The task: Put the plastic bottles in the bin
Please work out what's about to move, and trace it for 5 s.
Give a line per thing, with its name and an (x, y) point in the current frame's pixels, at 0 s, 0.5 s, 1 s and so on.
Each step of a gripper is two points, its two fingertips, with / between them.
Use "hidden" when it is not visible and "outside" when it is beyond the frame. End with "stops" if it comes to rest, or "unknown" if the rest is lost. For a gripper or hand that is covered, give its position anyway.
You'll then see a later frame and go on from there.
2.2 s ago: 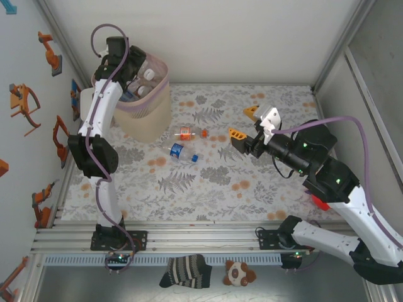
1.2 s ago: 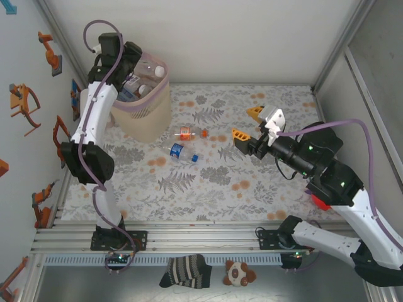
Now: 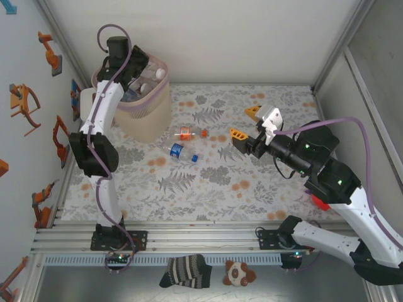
clear bottle with blue label and cap: (180, 152) (180, 152) (180, 152) (180, 152) (180, 152) (179, 152) (178, 153) (176, 151) (168, 136) (149, 108) (131, 81)
left gripper: (132, 81)/(146, 65) (134, 91)/(151, 74) (142, 112)/(161, 95) (156, 137)/(174, 122) (169, 150)/(185, 133) (172, 156)/(189, 137) (173, 159)/(186, 142) (172, 155)/(180, 145) (163, 141)/(172, 130) (144, 114)/(152, 103) (124, 88)/(133, 75)

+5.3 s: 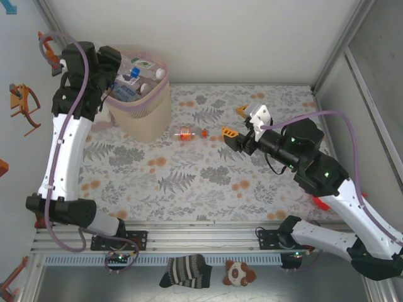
clear bottle with blue label and cap: (118, 63) (118, 63) (126, 70) (128, 73) stops
left gripper: (111, 70)/(120, 57) (111, 70)/(119, 57) (117, 78)/(125, 62) (116, 83)/(125, 60) (112, 78)/(121, 55) (120, 73)/(134, 53) (158, 73)/(175, 70) (184, 87)/(199, 101) (188, 105)/(202, 121) (188, 119)/(199, 137) (187, 131)/(192, 145)
right gripper: (222, 128)/(236, 109) (223, 127)/(237, 108) (224, 127)/(238, 108) stops

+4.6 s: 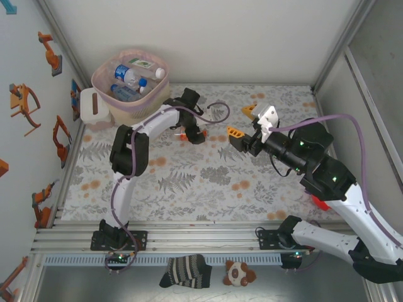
clear bottle with orange label and cap: (189, 133) (188, 138) (188, 140) (190, 124) (193, 109) (159, 83) (128, 74) (116, 81) (117, 78) stops
left gripper: (188, 122)/(198, 140) (186, 133)/(191, 147) (186, 133)/(190, 147) (187, 119)/(193, 131) (189, 104)/(196, 116) (154, 80)/(171, 86) (120, 77)/(137, 71) (108, 88)/(118, 72) (106, 88)/(117, 69) (103, 86)/(115, 66) (101, 80)/(116, 59)

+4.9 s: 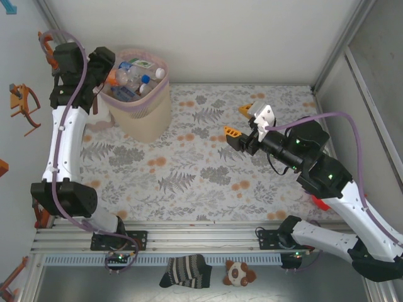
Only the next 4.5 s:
clear bottle with orange label and cap: (117, 76) (122, 80) (128, 85) stops
left gripper: (98, 82)/(113, 59) (112, 74)/(131, 56) (113, 86)/(132, 69) (108, 81)/(127, 61) (98, 106)/(123, 99) (95, 134)/(122, 131) (100, 140)/(128, 138) (107, 131)/(138, 130) (108, 140)/(137, 139) (106, 140)/(135, 139)
right gripper: (224, 127)/(239, 108) (225, 127)/(240, 108) (225, 128)/(239, 109) (224, 127)/(239, 108) (230, 123)/(249, 108) (245, 127)/(274, 117) (259, 133)/(292, 127) (267, 137)/(300, 136) (268, 142)/(299, 142) (269, 141)/(300, 142)

